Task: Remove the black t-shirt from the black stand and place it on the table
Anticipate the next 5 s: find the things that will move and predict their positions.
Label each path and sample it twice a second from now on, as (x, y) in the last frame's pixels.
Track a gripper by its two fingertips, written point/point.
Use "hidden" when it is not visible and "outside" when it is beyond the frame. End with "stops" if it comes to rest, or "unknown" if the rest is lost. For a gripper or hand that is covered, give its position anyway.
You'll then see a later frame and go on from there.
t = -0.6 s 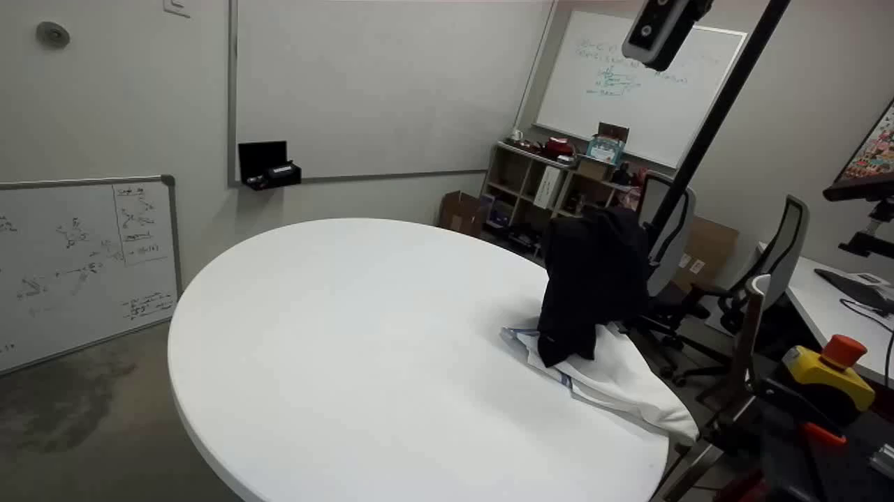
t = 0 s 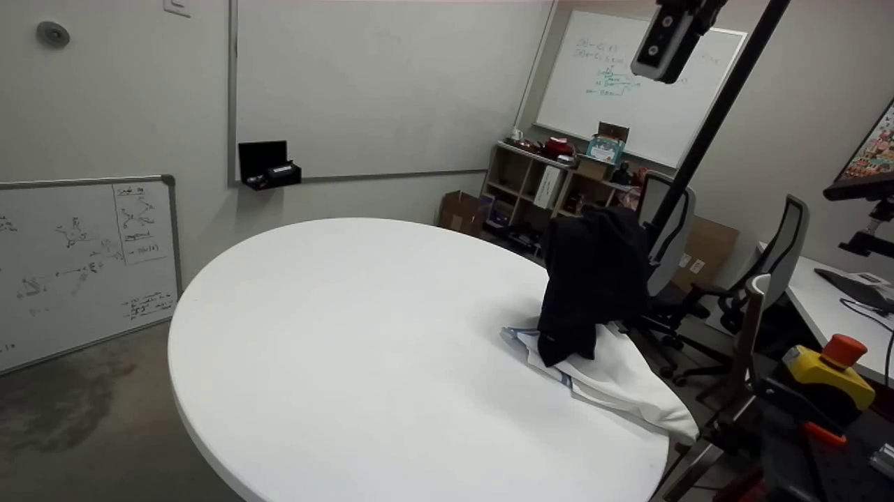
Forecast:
black t-shirt: (591, 280) (591, 280) (591, 280) (591, 280) (591, 280) (591, 280) (591, 280) (591, 281) (591, 282) (587, 271) (570, 249)
robot gripper: (645, 74)/(668, 81) (613, 97)/(647, 105) (580, 119)/(626, 129) (576, 149)/(623, 156) (584, 182)/(629, 182) (583, 204)/(626, 201) (578, 221)/(621, 217) (585, 231)/(616, 227) (596, 232)/(607, 230) (591, 215)/(596, 214) (581, 176)/(587, 175)

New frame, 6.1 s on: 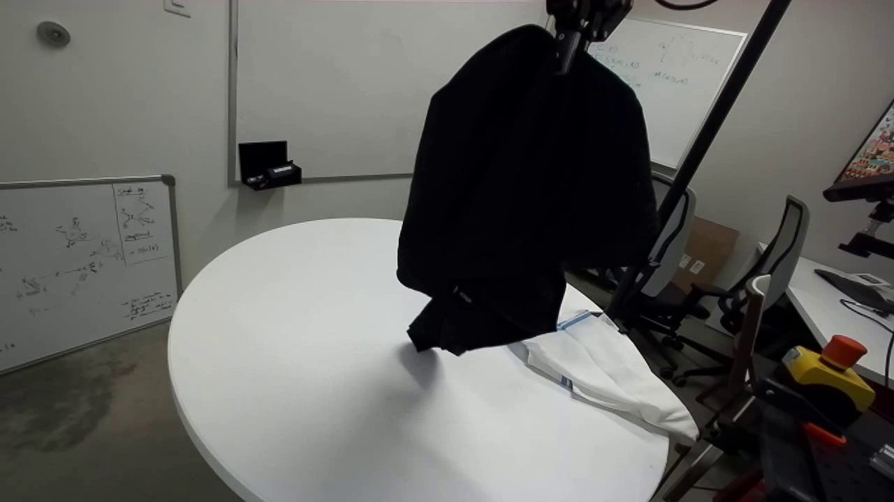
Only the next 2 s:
black t-shirt: (521, 192) (545, 254) (556, 301) (511, 329) (457, 361)
robot gripper: (562, 72)/(570, 72) (572, 137)/(581, 136) (572, 191)/(580, 189) (529, 224)/(542, 223) (490, 227)/(515, 228)

